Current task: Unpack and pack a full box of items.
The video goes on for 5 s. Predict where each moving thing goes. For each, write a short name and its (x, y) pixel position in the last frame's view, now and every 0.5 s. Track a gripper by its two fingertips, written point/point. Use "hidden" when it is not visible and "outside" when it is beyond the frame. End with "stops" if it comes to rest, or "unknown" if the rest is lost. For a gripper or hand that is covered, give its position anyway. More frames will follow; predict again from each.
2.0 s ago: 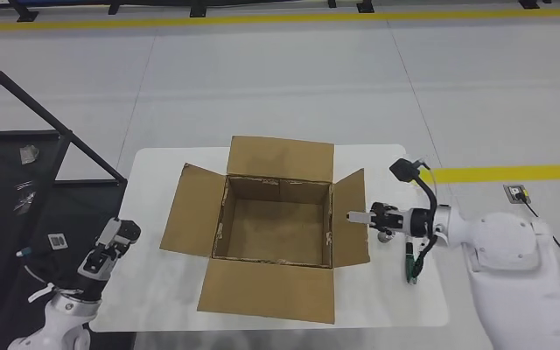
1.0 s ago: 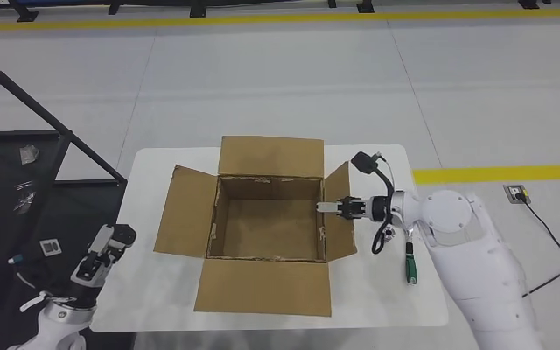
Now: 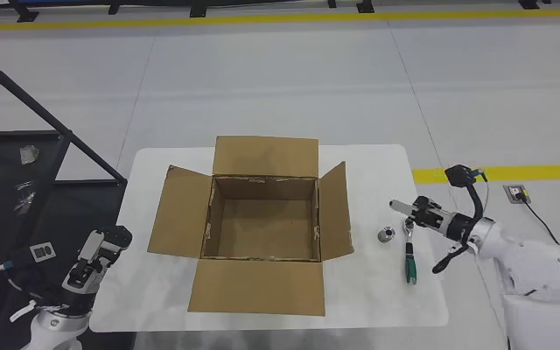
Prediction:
robot's right gripper: (390, 204)/(416, 204) (400, 237)/(438, 240) (398, 242)/(447, 244) (395, 240)/(443, 243) (403, 241)/(426, 243) (402, 241)/(420, 243) (403, 243)/(414, 244) (407, 241)/(409, 241) (424, 199)/(427, 199) (342, 156)/(345, 154) (250, 197)/(252, 194)

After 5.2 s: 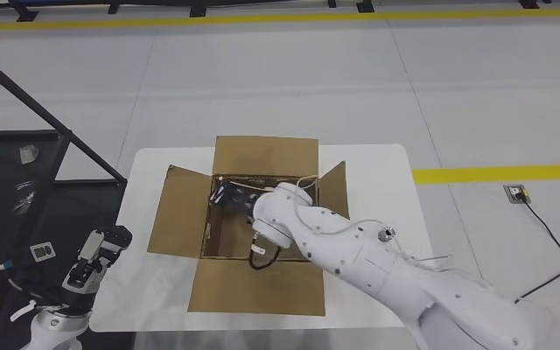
robot's right gripper: (251, 209)/(253, 207) (257, 215)/(259, 213) (258, 219)/(259, 216) (261, 232)/(262, 229) (253, 237)/(264, 217) (238, 213)/(249, 193) (237, 201)/(250, 177) (320, 204)/(371, 166) (371, 227)/(420, 216) (365, 236)/(401, 231) (373, 237)/(394, 236)

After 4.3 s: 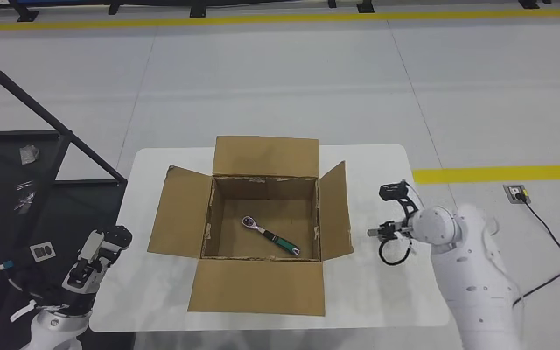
robot's left gripper: (122, 228)/(95, 235) (122, 228)/(95, 235) (122, 228)/(95, 235) (122, 228)/(95, 235) (122, 228)/(95, 235) (122, 228)/(95, 235) (122, 228)/(95, 235) (122, 228)/(95, 235) (122, 228)/(95, 235) (115, 226)/(90, 231) (136, 232)/(130, 228)
robot's right gripper: (366, 234)/(408, 227) (370, 238)/(397, 236) (374, 236)/(394, 235) (379, 224)/(388, 223) (387, 170)/(401, 166) (283, 165)/(290, 155) (265, 207)/(270, 198) (271, 227)/(276, 219) (275, 231)/(281, 223) (266, 239)/(288, 210) (242, 220)/(269, 186)

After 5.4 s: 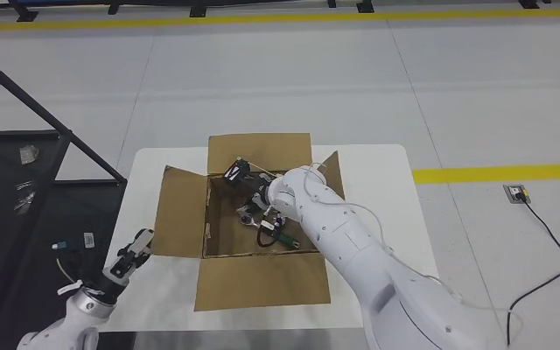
robot's left gripper: (154, 233)/(149, 233) (163, 236)/(159, 238) (185, 236)/(187, 241) (200, 238)/(207, 243) (208, 237)/(218, 243) (214, 239)/(226, 244) (216, 242)/(231, 247) (216, 242)/(232, 245) (213, 241)/(227, 242) (211, 234)/(224, 230) (193, 231)/(196, 229)
robot's right gripper: (236, 216)/(265, 180) (232, 213)/(255, 173) (226, 200)/(251, 157) (234, 189)/(259, 144) (291, 195)/(321, 146) (313, 198)/(344, 153) (352, 196)/(361, 162) (331, 203)/(327, 180) (291, 211)/(295, 191) (278, 220)/(285, 202) (270, 216)/(277, 192)

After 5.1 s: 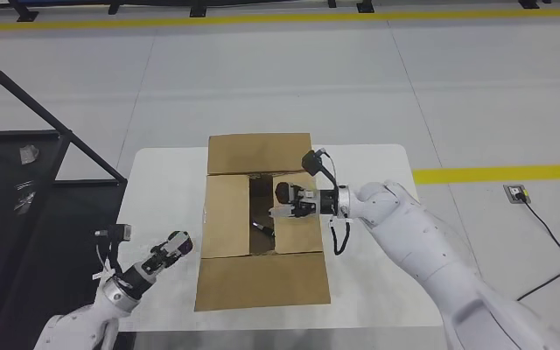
brown cardboard box: (262, 222) (262, 222) (261, 219) (260, 212) (260, 206) (259, 203) (258, 202) (259, 202) (259, 203) (252, 210) (251, 212)
robot's left gripper: (186, 237)/(184, 234) (191, 297)/(181, 296) (215, 302)/(197, 309) (211, 273)/(188, 285) (217, 252)/(202, 261) (216, 252)/(202, 260) (210, 247)/(199, 255) (213, 248)/(204, 258) (211, 253)/(202, 265) (202, 249)/(192, 259) (205, 250)/(195, 261)
robot's right gripper: (270, 214)/(277, 190) (293, 185)/(300, 166) (304, 154)/(324, 154) (300, 149)/(319, 154) (293, 145)/(316, 153) (290, 148)/(310, 156) (301, 146)/(314, 156) (301, 141)/(317, 152) (297, 143)/(315, 158) (293, 158)/(306, 168) (303, 154)/(310, 168)

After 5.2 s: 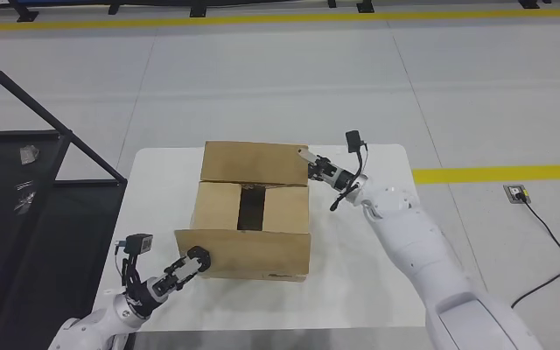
brown cardboard box: (250, 213) (249, 220) (249, 230) stops
robot's left gripper: (206, 252)/(196, 263) (209, 247)/(207, 254) (212, 242)/(216, 248) (211, 240)/(215, 245) (211, 237)/(213, 241) (168, 223)/(146, 216) (156, 223)/(129, 210) (170, 247)/(166, 227) (189, 256)/(177, 228) (194, 242)/(178, 215) (174, 222)/(147, 203)
robot's right gripper: (300, 150)/(308, 166) (314, 154)/(308, 162) (306, 176)/(297, 186) (290, 184)/(286, 202) (290, 200)/(288, 218) stops

